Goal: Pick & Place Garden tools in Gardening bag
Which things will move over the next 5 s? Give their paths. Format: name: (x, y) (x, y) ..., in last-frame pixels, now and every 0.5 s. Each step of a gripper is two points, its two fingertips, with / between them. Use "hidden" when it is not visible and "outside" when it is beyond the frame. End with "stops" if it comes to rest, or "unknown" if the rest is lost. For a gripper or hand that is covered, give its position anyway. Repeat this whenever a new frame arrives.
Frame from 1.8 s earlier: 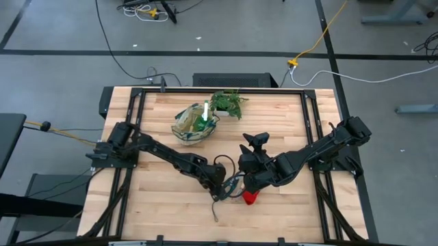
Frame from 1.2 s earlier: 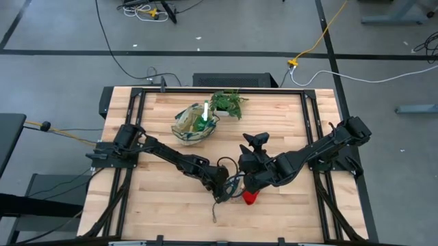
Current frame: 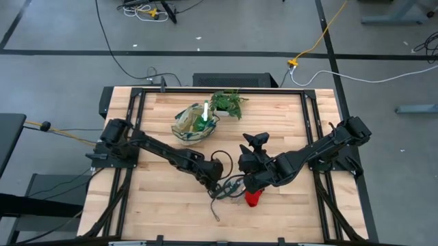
teal pruning shears: (231, 187) (231, 187) (231, 187) (231, 187) (231, 187) (231, 187) (230, 189) (223, 180) (220, 165) (207, 147) (193, 126)
robot's left gripper: (217, 186)/(217, 186) (219, 188)/(221, 192) (218, 184)/(222, 190) (218, 187)/(221, 193) (217, 190)/(221, 196) (216, 190)/(219, 195) (214, 191)/(215, 192) (209, 183)/(210, 184) (203, 167)/(204, 169) (193, 151)/(194, 153) (176, 131)/(178, 133)

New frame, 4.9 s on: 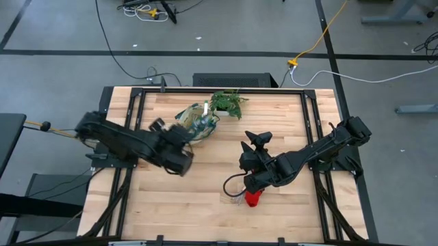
teal pruning shears: (196, 128) (183, 118) (186, 115) (191, 115) (194, 115) (195, 117) (196, 120) (196, 121) (197, 122) hidden hidden
robot's left gripper: (181, 135)/(183, 137) (170, 126)/(172, 127) (177, 123)/(179, 124) (184, 121)/(186, 123) (185, 122)/(187, 124) (186, 122)/(187, 123) (186, 125)/(187, 127) (186, 126)/(188, 129) (181, 128)/(183, 131) (180, 119)/(187, 128) (187, 113)/(193, 121)

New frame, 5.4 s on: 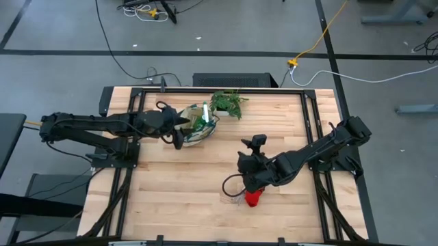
red and black glove: (257, 184) (257, 184) (257, 184) (257, 184) (257, 184) (257, 184) (257, 184) (256, 184) (255, 184) (248, 166) (241, 145)
robot's right gripper: (238, 151)/(241, 140) (250, 179)/(254, 167) (266, 190)/(275, 181) (264, 191)/(273, 186) (260, 182)/(268, 178) (256, 180)/(264, 175) (254, 181)/(261, 177) (257, 181)/(257, 181) (255, 182)/(255, 182) (253, 167)/(253, 166) (241, 143)/(241, 143)

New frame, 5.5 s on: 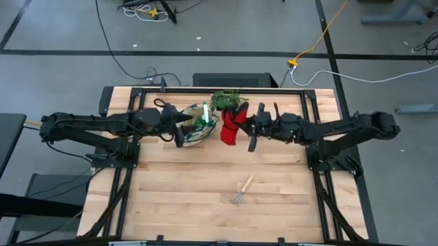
red and black glove: (233, 123) (220, 119) (209, 117) (206, 120) (204, 122) (204, 122) (204, 123) (203, 123) (198, 120) (192, 116) (188, 114)
robot's left gripper: (193, 117)/(198, 126) (197, 117)/(200, 127) (197, 118)/(200, 127) (198, 118)/(201, 127) (198, 117)/(201, 127) (205, 119)/(207, 129) (205, 121)/(206, 126) (205, 123)/(206, 124) (205, 122)/(205, 123) (194, 113)/(195, 114) (187, 109)/(187, 110)
robot's right gripper: (233, 121)/(233, 121) (214, 116)/(214, 116) (210, 115)/(210, 114) (206, 119)/(206, 119) (205, 122)/(205, 121) (205, 121)/(205, 121) (205, 121)/(205, 121) (205, 122)/(205, 120) (205, 122)/(206, 115) (206, 118)/(208, 109) (206, 117)/(209, 108)

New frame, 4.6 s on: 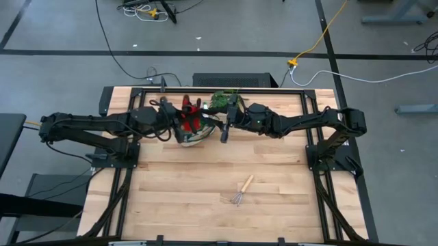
red and black glove: (191, 115) (187, 114) (185, 114) (190, 118) (195, 122) (195, 125) (194, 127) stops
robot's left gripper: (193, 112)/(194, 113) (186, 108)/(187, 109) (187, 110)/(188, 110) (191, 117)/(192, 117) (195, 124)/(195, 125) (193, 125)/(195, 130) (192, 126)/(195, 134) (186, 124)/(189, 133) (184, 125)/(187, 134) (182, 121)/(186, 131) (182, 121)/(186, 131)
robot's right gripper: (206, 117)/(209, 109) (206, 117)/(209, 108) (207, 118)/(210, 109) (207, 118)/(210, 109) (207, 118)/(210, 109) (208, 119)/(210, 110) (208, 119)/(210, 110) (208, 119)/(210, 110) (208, 119)/(210, 110) (216, 149)/(216, 140) (236, 182)/(234, 173)

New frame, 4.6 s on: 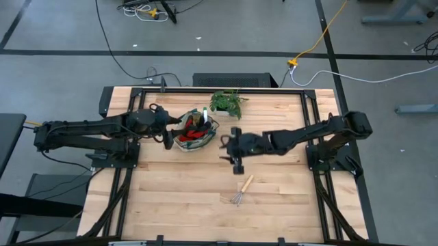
hand rake with wooden handle: (242, 190) (242, 190) (242, 190) (242, 190) (242, 190) (242, 189) (240, 182) (228, 166) (211, 145) (206, 131) (204, 117)
robot's right gripper: (219, 156)/(219, 148) (241, 188)/(238, 180) (247, 192)/(243, 185) (247, 192)/(243, 185) (247, 191)/(243, 184) (246, 189)/(244, 185) (244, 185)/(243, 184) (227, 173)/(227, 172) (209, 147)/(209, 145) (206, 127)/(206, 125) (204, 118)/(205, 116)

